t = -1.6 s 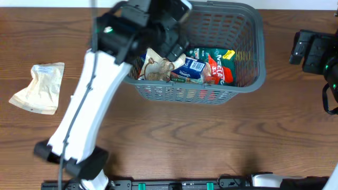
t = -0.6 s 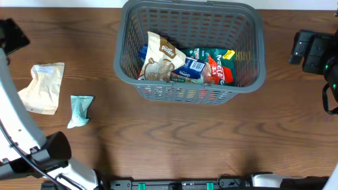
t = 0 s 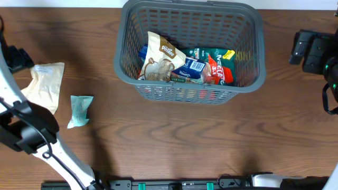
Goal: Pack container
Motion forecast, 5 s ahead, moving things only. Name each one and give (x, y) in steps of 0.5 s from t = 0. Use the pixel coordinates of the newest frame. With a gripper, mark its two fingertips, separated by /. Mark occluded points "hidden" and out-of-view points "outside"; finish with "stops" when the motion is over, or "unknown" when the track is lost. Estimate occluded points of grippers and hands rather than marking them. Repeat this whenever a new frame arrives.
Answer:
cream and brown snack pouch: (41, 89) (41, 89) (41, 89) (42, 88) (45, 87) (48, 87) (50, 87) (53, 89) (49, 78) (53, 50) (87, 25)
robot's left gripper: outside/(26, 74) (4, 70)/(36, 65) (4, 81)/(32, 76) (24, 83)/(45, 80) (38, 81)/(57, 80) (43, 80)/(62, 79) (52, 77)/(64, 75) (60, 78)/(61, 78) (58, 75)/(59, 75) (44, 30)/(46, 30) outside

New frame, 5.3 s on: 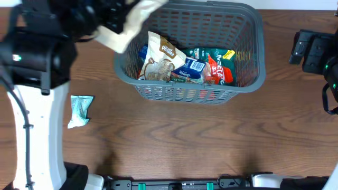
cream and brown snack pouch: (130, 18) (178, 25) (180, 36) (179, 44) (171, 44) stops
robot's left gripper: outside (181, 4)/(182, 5) (188, 14)/(189, 15) (178, 19)/(200, 33) outside/(185, 15) (46, 15)/(89, 19) (40, 55)/(80, 53) (28, 91)/(72, 85) (60, 114)/(92, 109) (68, 116)/(96, 119) (62, 120)/(89, 120)

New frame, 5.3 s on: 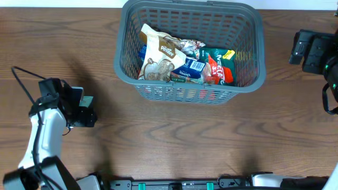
cream and brown snack pouch: (170, 43) (170, 43) (170, 43) (170, 43) (170, 43) (170, 43) (170, 43) (170, 42) (170, 39) (168, 36) (166, 33)
small light teal packet: (80, 111) (81, 111) (82, 111) (71, 94) (68, 53) (89, 10) (164, 16) (190, 37) (195, 57) (196, 56) (198, 55)
robot's left gripper: (65, 117)/(91, 118) (70, 116)/(91, 117) (79, 115)/(80, 115) (70, 100)/(71, 100) (50, 61)/(50, 61) (80, 12)/(81, 12) (163, 22)/(164, 22) (183, 33)/(184, 34) (179, 18)/(200, 41) stops

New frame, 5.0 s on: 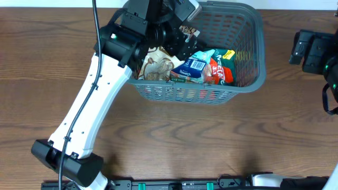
robot's left gripper: (178, 17)/(200, 40) outside/(178, 12) (40, 17)/(94, 39) (55, 67)/(98, 79) (78, 87)/(112, 96) (85, 100)/(116, 108) (89, 106)/(118, 114) (90, 108)/(119, 115) (91, 108)/(120, 116) (79, 111)/(107, 109) (71, 116)/(98, 108)

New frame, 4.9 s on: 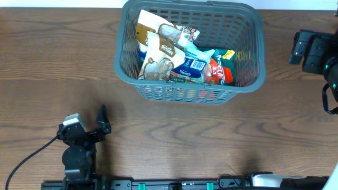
robot's right gripper: (300, 38)/outside (300, 38)/outside (300, 38)/outside (300, 38)/outside (300, 38)/outside (302, 37)/outside (337, 60)/outside (332, 85)/outside (277, 85)/(318, 89) (253, 98)/(283, 101) (246, 100)/(274, 101)

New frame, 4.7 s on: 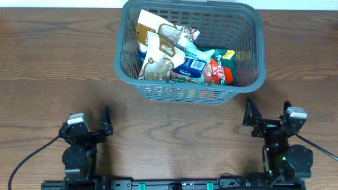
robot's right gripper: (251, 99)/(280, 102) (244, 100)/(271, 102) (243, 103)/(271, 104) (238, 104)/(264, 104) (233, 108)/(260, 105) stops

